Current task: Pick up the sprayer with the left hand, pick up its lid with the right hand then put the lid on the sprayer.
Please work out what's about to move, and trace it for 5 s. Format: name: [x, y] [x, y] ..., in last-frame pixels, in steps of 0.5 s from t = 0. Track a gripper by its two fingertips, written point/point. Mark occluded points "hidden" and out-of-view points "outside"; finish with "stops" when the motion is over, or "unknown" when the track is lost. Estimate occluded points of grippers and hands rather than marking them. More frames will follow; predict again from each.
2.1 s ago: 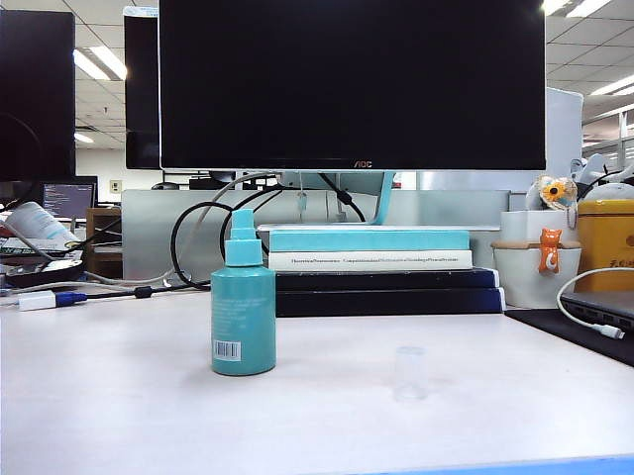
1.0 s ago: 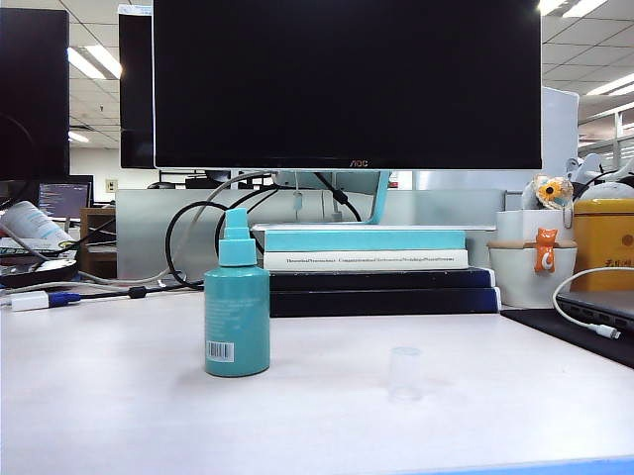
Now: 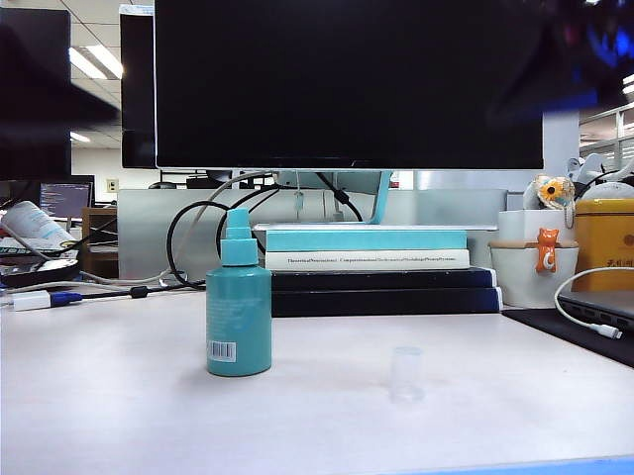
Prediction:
teal spray bottle: [239, 301] [239, 301] [240, 301] [243, 301] [245, 302] [253, 305] [254, 306] [254, 306] [255, 306] stops
clear plastic lid: [406, 373] [406, 373] [406, 373] [406, 373] [406, 373] [406, 373] [406, 373] [406, 373] [406, 373] [406, 373] [395, 338]
robot's left gripper: [120, 119]/[123, 115] [178, 237]/[193, 240] [214, 274]/[211, 277] [231, 294]/[230, 304] [245, 280]/[242, 283] [285, 317]/[289, 324] [285, 316]/[288, 324] [285, 317]/[288, 324] [285, 317]/[289, 326] [287, 320]/[290, 329] [288, 321]/[291, 330]
robot's right gripper: [492, 110]/[493, 110] [447, 147]/[484, 169] [416, 215]/[460, 245] [406, 252]/[449, 284] [396, 254]/[439, 288] [407, 274]/[447, 306] [391, 312]/[433, 336] [398, 372]/[440, 378] [397, 367]/[427, 371] [390, 373]/[416, 377] [380, 360]/[398, 364]

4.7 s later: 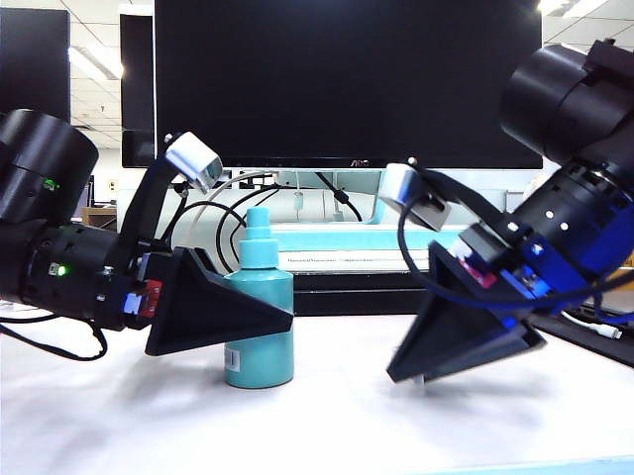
teal spray bottle: [260, 306] [260, 306] [260, 306] [262, 307] [269, 310] [274, 312] stops
clear plastic lid: [406, 373] [388, 318] [370, 264] [338, 192] [312, 177] [289, 168] [280, 178] [276, 185] [275, 198] [274, 217] [277, 218]
robot's left gripper: [288, 321]/[291, 330] [288, 322]/[291, 331] [288, 322]/[291, 331] [289, 321]/[292, 330] [300, 322]/[298, 330] [309, 325]/[307, 333] [309, 325]/[307, 333] [309, 325]/[307, 333] [309, 325]/[308, 333] [308, 325]/[308, 334] [300, 326]/[309, 344]
robot's right gripper: [389, 376]/[409, 380] [381, 357]/[393, 360] [354, 273]/[366, 278] [301, 146]/[313, 160] [272, 136]/[285, 151] [269, 144]/[281, 159] [257, 145]/[270, 160] [253, 159]/[266, 174] [253, 187]/[266, 201] [235, 165]/[289, 215] [305, 122]/[355, 159]

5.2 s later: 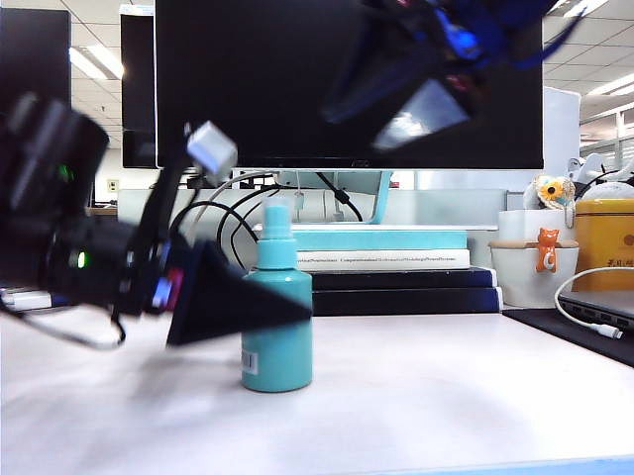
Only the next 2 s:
robot's left gripper: [301, 302]/[315, 317] [234, 328]/[246, 362] [91, 191]/[126, 223] [17, 102]/[54, 112] outside
robot's right gripper: [331, 111]/[379, 147] [385, 114]/[431, 144] [478, 27]/[502, 42] outside outside

